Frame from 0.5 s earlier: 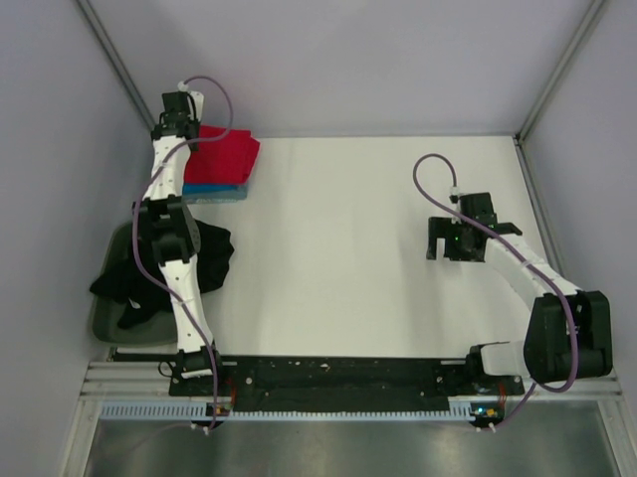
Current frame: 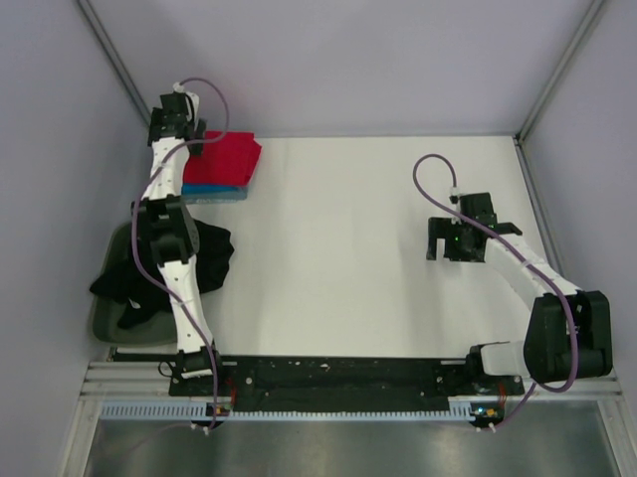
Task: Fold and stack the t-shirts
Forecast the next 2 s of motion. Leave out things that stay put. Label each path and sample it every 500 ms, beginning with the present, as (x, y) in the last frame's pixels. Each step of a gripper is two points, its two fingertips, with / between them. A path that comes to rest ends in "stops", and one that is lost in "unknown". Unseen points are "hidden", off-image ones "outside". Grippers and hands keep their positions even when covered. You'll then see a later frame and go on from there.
robot's left gripper: (157, 145)/(188, 151) (216, 140)/(246, 157) (237, 224)/(263, 243) (232, 271)/(259, 286) (228, 258)/(257, 270)

